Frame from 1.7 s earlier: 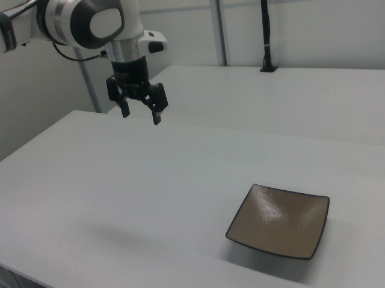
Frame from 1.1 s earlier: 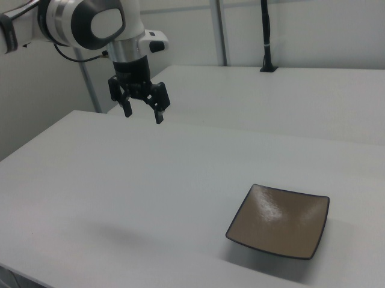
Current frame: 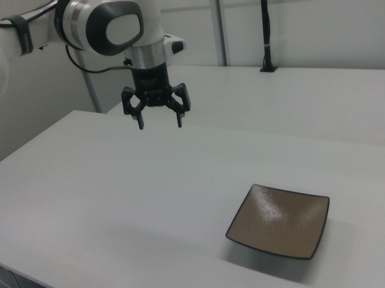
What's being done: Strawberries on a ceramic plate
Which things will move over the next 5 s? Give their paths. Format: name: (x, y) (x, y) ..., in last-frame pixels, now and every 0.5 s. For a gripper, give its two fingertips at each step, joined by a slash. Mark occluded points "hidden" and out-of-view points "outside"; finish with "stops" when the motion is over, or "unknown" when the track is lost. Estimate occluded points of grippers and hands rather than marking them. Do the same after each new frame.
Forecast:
gripper: (178, 126)/(143, 128) (197, 138)/(160, 140) (231, 169)/(192, 173) (265, 208)/(225, 215) (292, 242)/(252, 252) (323, 267)/(286, 285) (337, 284)/outside outside outside outside outside

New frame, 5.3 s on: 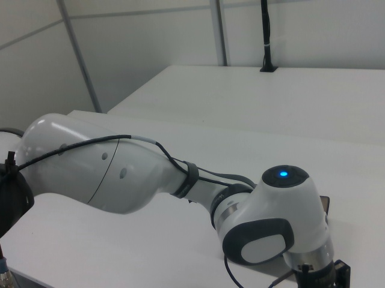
red strawberry: hidden hidden hidden (303, 257) (284, 224) (271, 200) (277, 215) (278, 220) (277, 222) stops
gripper: outside outside outside (298, 246)/(285, 251) (266, 203)/(253, 203) (278, 204)/(266, 204) (285, 220)/(273, 220) (284, 229)/(272, 229) (295, 228)/(264, 227) (276, 189)/(240, 189) (217, 153)/(180, 148)

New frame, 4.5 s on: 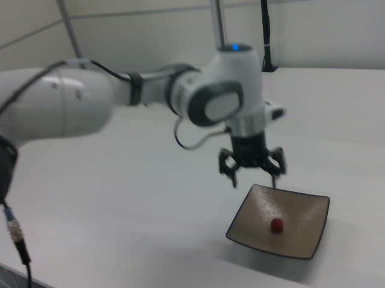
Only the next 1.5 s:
gripper: (275, 189)/(239, 189) (216, 152)/(180, 148) (167, 126)/(136, 121) (156, 120)/(126, 116)

